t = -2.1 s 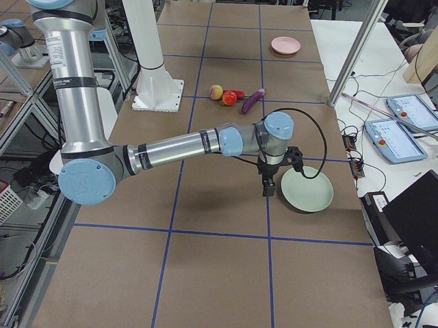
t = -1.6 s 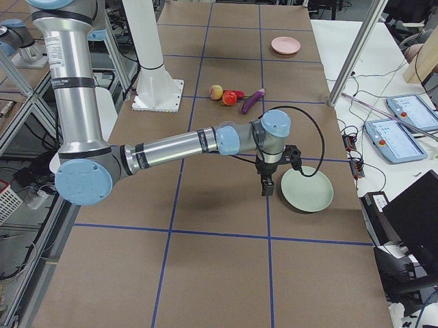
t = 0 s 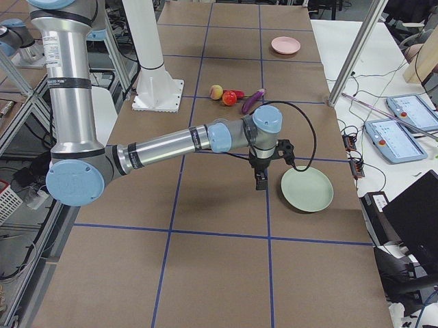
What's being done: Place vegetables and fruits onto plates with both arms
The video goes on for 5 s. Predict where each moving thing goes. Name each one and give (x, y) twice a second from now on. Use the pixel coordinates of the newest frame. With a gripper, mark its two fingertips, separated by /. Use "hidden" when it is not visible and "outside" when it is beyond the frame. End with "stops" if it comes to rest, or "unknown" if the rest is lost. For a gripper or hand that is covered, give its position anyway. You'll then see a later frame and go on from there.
robot's left gripper: outside/(239, 3) outside/(240, 4) (243, 7)/(243, 12) (240, 24)/(242, 29) (241, 50)/(247, 56) (246, 72)/(255, 80) (253, 86)/(263, 93) (254, 91)/(264, 97) (253, 94)/(262, 100) (256, 96)/(262, 100) (267, 85)/(271, 87)
robot's right gripper: (254, 168)/(259, 189) (248, 165)/(252, 185) (245, 156)/(248, 176) (244, 144)/(247, 163) (240, 126)/(241, 144) (239, 116)/(239, 132) (239, 114)/(238, 131) stops

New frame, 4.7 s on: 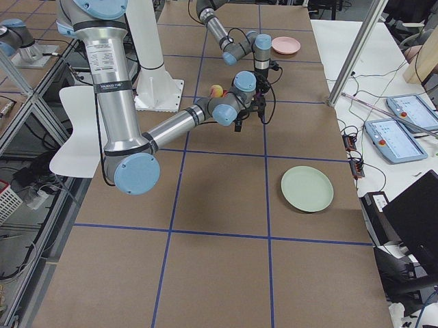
purple eggplant: hidden hidden (271, 43) (276, 42) (283, 40) stops
robot's left gripper: (259, 95)/(263, 98) (271, 76)/(275, 78) (277, 47)/(280, 48) (282, 37)/(285, 39) (289, 33)/(292, 35) (290, 33)/(295, 35) (289, 29)/(299, 34) stops
robot's right gripper: (238, 114)/(237, 130) (239, 110)/(237, 126) (238, 98)/(235, 114) (236, 95)/(232, 110) (234, 96)/(231, 110) (234, 96)/(230, 111) (230, 94)/(226, 108) (226, 91)/(222, 105) (228, 89)/(224, 102) (229, 90)/(227, 103) (231, 91)/(229, 103)

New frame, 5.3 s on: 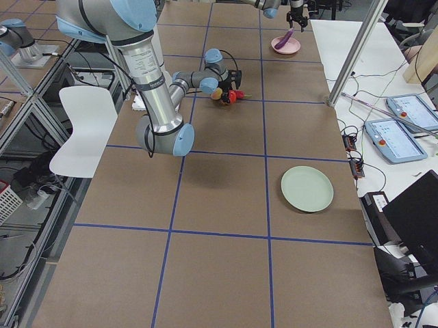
red pomegranate: (229, 98) (233, 92) (261, 100) (278, 123) (294, 146) (307, 167) (304, 180) (297, 186) (295, 184) (293, 183) (291, 181)
red chili pepper: (235, 94) (235, 94) (235, 94) (235, 94) (235, 94) (235, 94) (235, 94) (236, 93) (247, 82) (257, 71) (268, 59)
robot's left gripper: (292, 28)/(302, 32) (291, 31)/(302, 35) (271, 56)/(281, 61) (250, 74)/(256, 83) (246, 81)/(244, 90) (243, 87)/(241, 96) (241, 89)/(239, 99) (240, 92)/(239, 99) (241, 92)/(240, 96) (256, 79)/(256, 82) (274, 58)/(275, 61)
robot's right gripper: (231, 91)/(229, 103) (235, 87)/(233, 98) (263, 94)/(260, 106) (293, 124)/(291, 135) (310, 150)/(310, 162) (309, 166)/(308, 178) (307, 174)/(306, 186) (305, 175)/(304, 190) (307, 170)/(306, 185) (306, 158)/(305, 173) (295, 132)/(292, 147)

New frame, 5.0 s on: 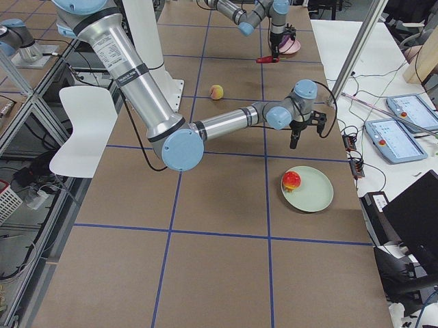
red chili pepper: (268, 59) (277, 53) (285, 47) (291, 42) stops
robot's left gripper: (274, 58)/(275, 61) (287, 38)/(290, 41) (293, 37)/(297, 38) (293, 37)/(300, 38) (294, 32)/(305, 35) (291, 31)/(303, 34) stops
robot's right gripper: (295, 132)/(292, 147) (275, 111)/(269, 126) (264, 102)/(258, 116) (253, 94)/(246, 108) (231, 86)/(224, 99) (222, 83)/(215, 95) (219, 84)/(212, 96) (219, 86)/(211, 98) (219, 87)/(211, 98) (218, 84)/(212, 94) (224, 80)/(217, 90)

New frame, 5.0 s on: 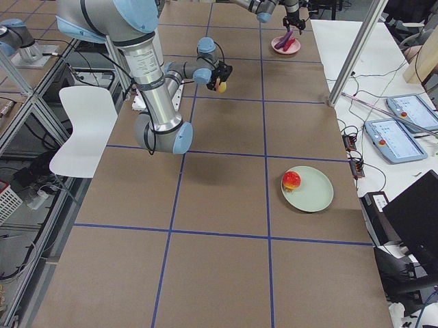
yellow-pink peach: (220, 85) (251, 94) (276, 118) (297, 149) (311, 180) (313, 188) (315, 191) (318, 194) stops
robot's left gripper: (290, 32)/(301, 34) (287, 31)/(299, 33) (272, 26)/(281, 30) (262, 17)/(265, 23) (262, 6)/(263, 13) (258, 4)/(259, 10) (252, 2)/(253, 9) (244, 1)/(243, 7) outside/(239, 5) outside outside
robot's right gripper: (224, 80)/(217, 90) (251, 87)/(245, 98) (282, 115)/(278, 127) (299, 152)/(297, 164) (311, 173)/(309, 186) (311, 181)/(310, 194) (309, 173)/(307, 190) (285, 151)/(282, 169) (255, 145)/(253, 164) (238, 164)/(238, 184) (235, 166)/(235, 187)

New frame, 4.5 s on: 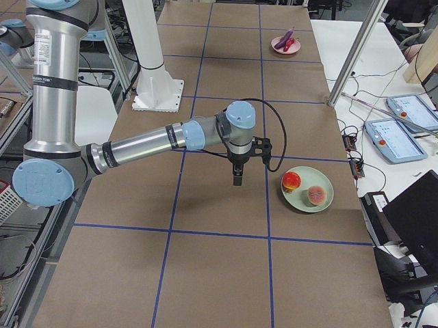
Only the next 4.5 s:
robot's right gripper: (238, 163)/(238, 184) (235, 166)/(234, 187) (236, 164)/(236, 185) (242, 161)/(244, 181) (245, 159)/(247, 179) (245, 160)/(247, 181) (243, 163)/(244, 183) (236, 182)/(237, 204) (234, 199)/(235, 223) (233, 201)/(234, 225)

